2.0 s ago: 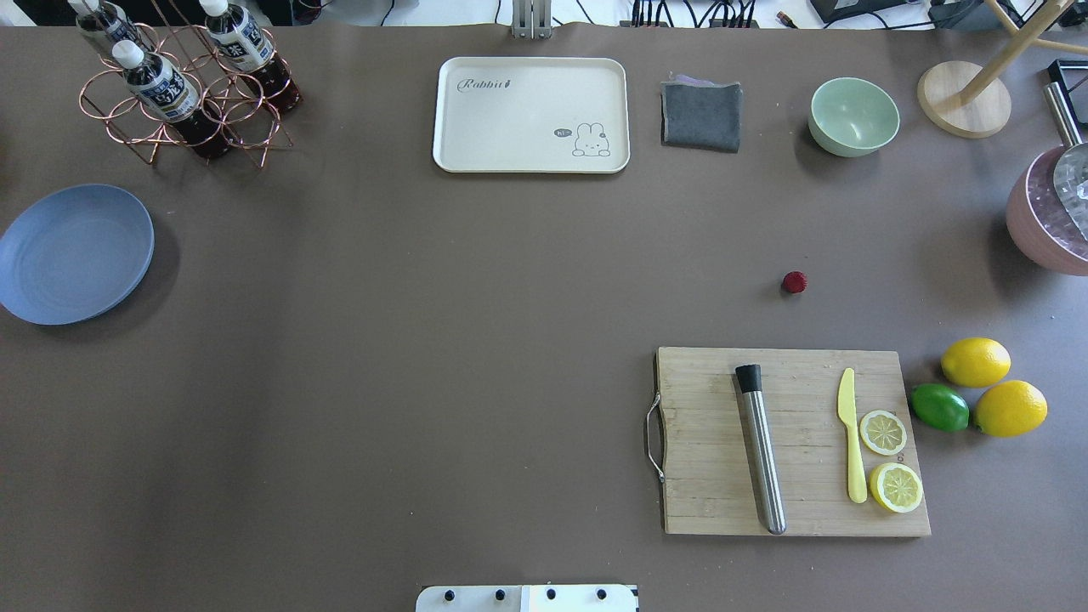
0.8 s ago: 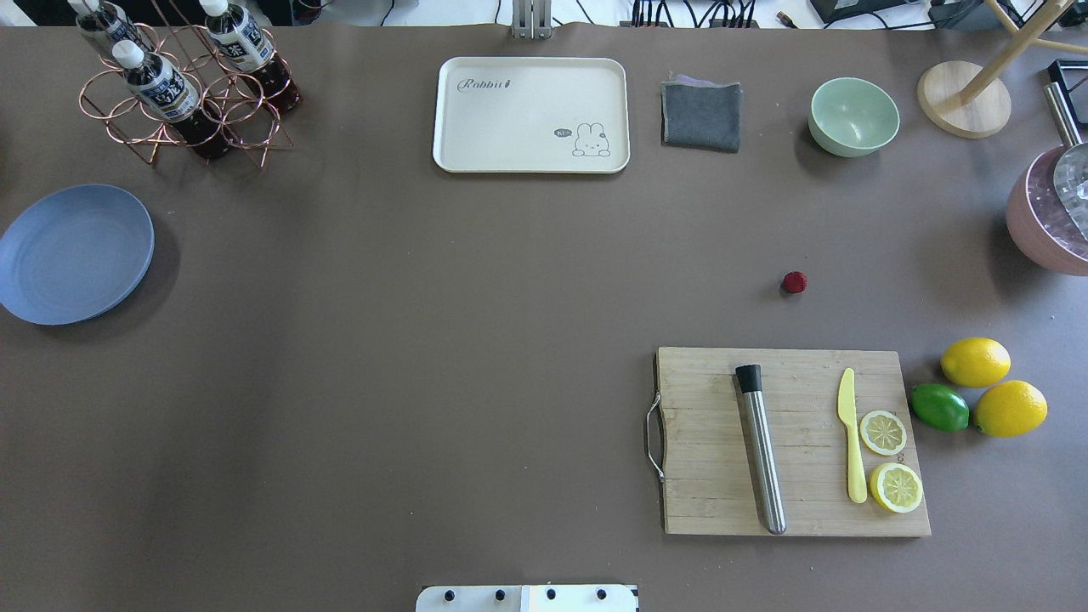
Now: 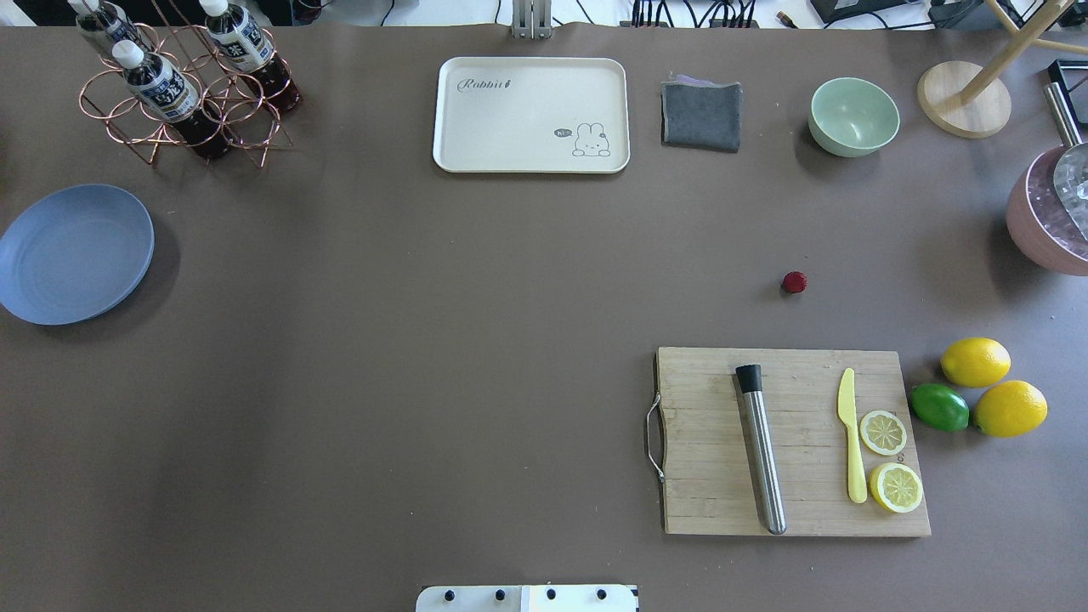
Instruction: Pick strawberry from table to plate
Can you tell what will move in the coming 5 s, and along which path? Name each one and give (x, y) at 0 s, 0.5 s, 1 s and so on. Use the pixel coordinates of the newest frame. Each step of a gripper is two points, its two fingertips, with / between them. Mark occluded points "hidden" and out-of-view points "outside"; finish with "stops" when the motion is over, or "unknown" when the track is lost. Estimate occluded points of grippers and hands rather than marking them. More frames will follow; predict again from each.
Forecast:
blue plate: (75, 253) (75, 253) (75, 253) (75, 253) (75, 253) (75, 253) (75, 253) (78, 252) (128, 230) (213, 215) (359, 255)
robot's left gripper: outside outside outside outside outside/(12, 249) outside/(30, 256) outside/(27, 257) (14, 254)/(18, 254) (46, 237)/(49, 236) (131, 229)/(134, 228) (301, 279)/(303, 277)
robot's right gripper: outside outside outside outside outside outside outside outside outside (1044, 214)/outside (895, 233)/(954, 224)

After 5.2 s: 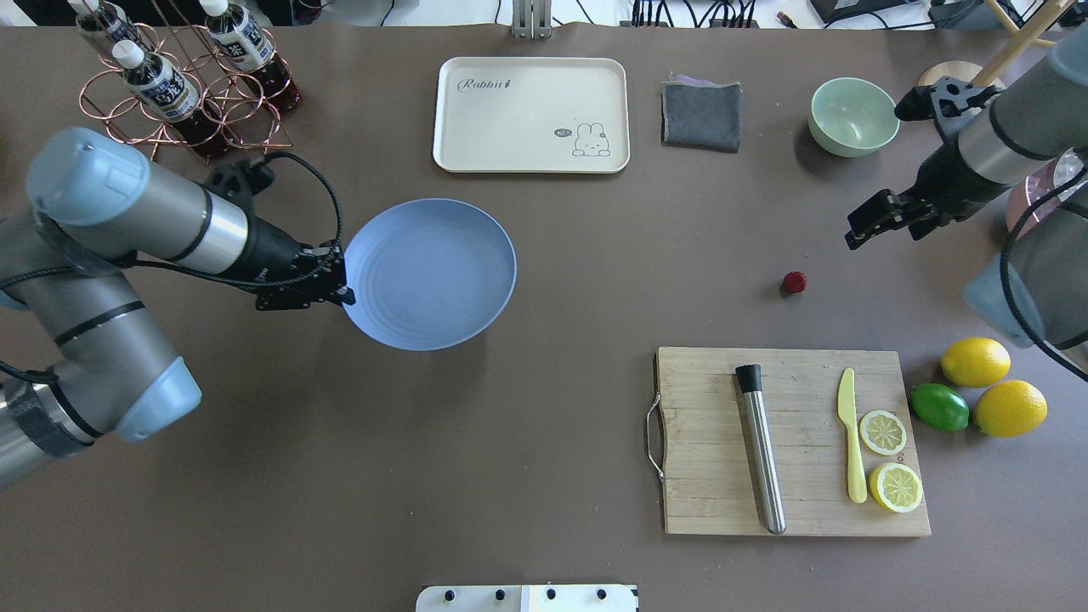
blue plate: (428, 274) (495, 307) (514, 317) stops
red strawberry: (794, 282) (794, 282) (794, 282) (794, 282) (773, 261) (712, 260) (613, 286) (549, 310) (529, 322) hidden hidden
robot's left gripper: (358, 306)/(361, 305) (425, 335)/(428, 334) (437, 344)/(439, 343) (437, 345)/(441, 343) (419, 350)/(457, 330) (381, 313)/(432, 283) (238, 267)/(291, 246) (116, 265)/(170, 255) (60, 265)/(116, 260) (52, 266)/(109, 261) (45, 269)/(102, 264)
robot's right gripper: (843, 245)/(902, 235) (784, 265)/(839, 253) (771, 279)/(825, 266) (775, 288)/(815, 278) (771, 273)/(790, 268) (718, 252)/(739, 250) (598, 291)/(621, 291) (528, 318)/(551, 319) (515, 331)/(537, 331) (513, 337)/(534, 337) (502, 312)/(560, 315)

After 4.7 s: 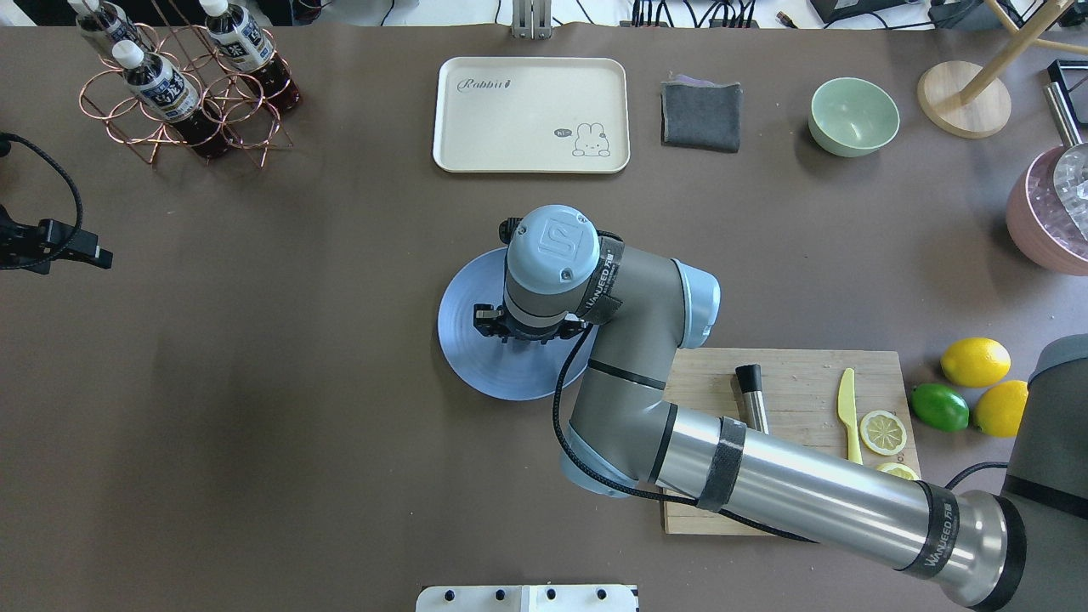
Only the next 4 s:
robot's left gripper: (51, 266)/(108, 262) (36, 266)/(94, 262) outside outside outside outside outside stops
robot's right gripper: (507, 336)/(540, 337) (532, 280)/(594, 285) (763, 184)/(824, 183) (1018, 188)/(1076, 179) outside outside stops

